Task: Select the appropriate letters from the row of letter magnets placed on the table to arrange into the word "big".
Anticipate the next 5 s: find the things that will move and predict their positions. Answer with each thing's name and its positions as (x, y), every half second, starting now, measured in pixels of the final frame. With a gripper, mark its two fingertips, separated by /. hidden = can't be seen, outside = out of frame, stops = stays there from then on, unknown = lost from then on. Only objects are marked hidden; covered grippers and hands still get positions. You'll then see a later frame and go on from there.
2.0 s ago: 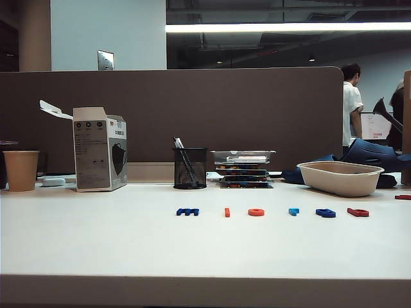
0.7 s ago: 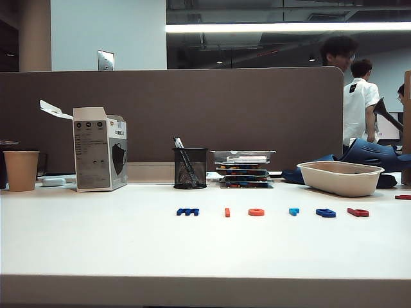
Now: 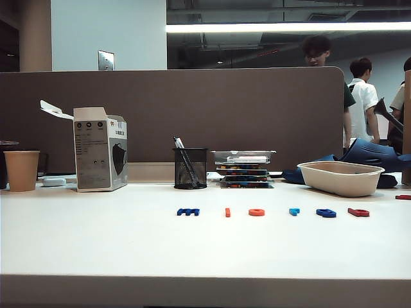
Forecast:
robot's right gripper: outside outside outside outside outside outside (357, 117)/(380, 119) (349, 192)/(380, 193) (342, 210)/(373, 212) (346, 212)/(370, 213) (348, 214)/(374, 215)

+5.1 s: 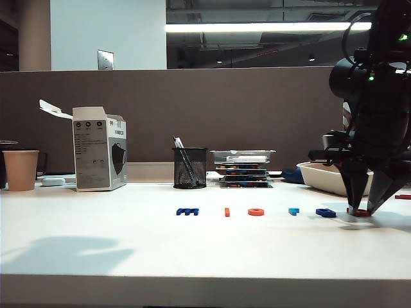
red letter b magnet: (360, 212) (361, 213) (360, 211) (332, 194) (273, 203) (248, 232) (245, 233) (240, 234) stops
robot's right gripper: (355, 214)/(369, 215) (354, 214)/(369, 215) (360, 214)/(375, 214) (329, 193)/(344, 196) (264, 199)/(280, 204) (238, 226)/(256, 231) (232, 225)/(261, 233) (217, 220)/(255, 234) (212, 168)/(242, 181) (206, 204)/(235, 213) (213, 213)/(238, 218)

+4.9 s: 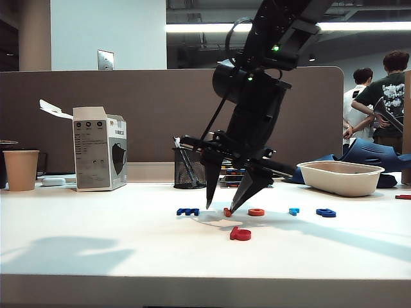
orange letter i magnet: (227, 212) (230, 212) (243, 216) (260, 219) (277, 223) (276, 227) (275, 231) stops
robot's right gripper: (210, 210)/(234, 215) (234, 222)/(238, 222) (235, 221)/(238, 222) (260, 191)/(264, 191) (275, 225)/(279, 225) (266, 233)/(282, 233) (269, 233)/(290, 233) (293, 189)/(326, 190) (315, 180)/(350, 180) (312, 211)/(345, 210) (309, 214)/(341, 214)

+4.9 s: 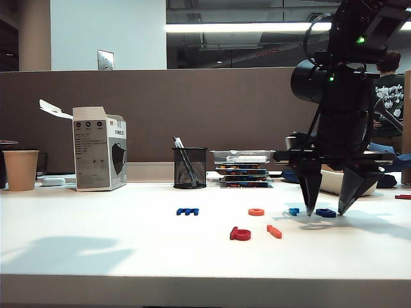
dark blue letter g magnet: (326, 213) (324, 213) (324, 213) (338, 198) (325, 207) (322, 229) (321, 234) (314, 237) (321, 237) (326, 237) (325, 235)
robot's right gripper: (309, 214)/(341, 214) (318, 214)/(331, 214) (318, 214)/(332, 214) (330, 195)/(344, 195) (316, 202)/(332, 204) (311, 227)/(329, 228) (312, 233)/(330, 236) (303, 236)/(322, 240) (318, 236)/(337, 238) (316, 235)/(338, 237) (312, 231)/(340, 233)

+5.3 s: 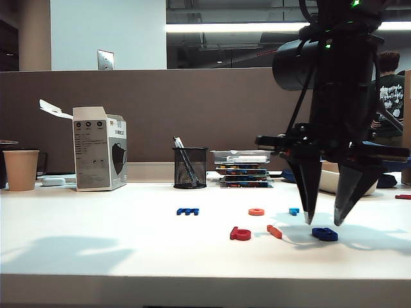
robot's right gripper: (308, 220)/(336, 222) (293, 185)/(318, 187) (300, 96)/(314, 94) (385, 9)/(387, 9) outside outside outside outside outside outside outside

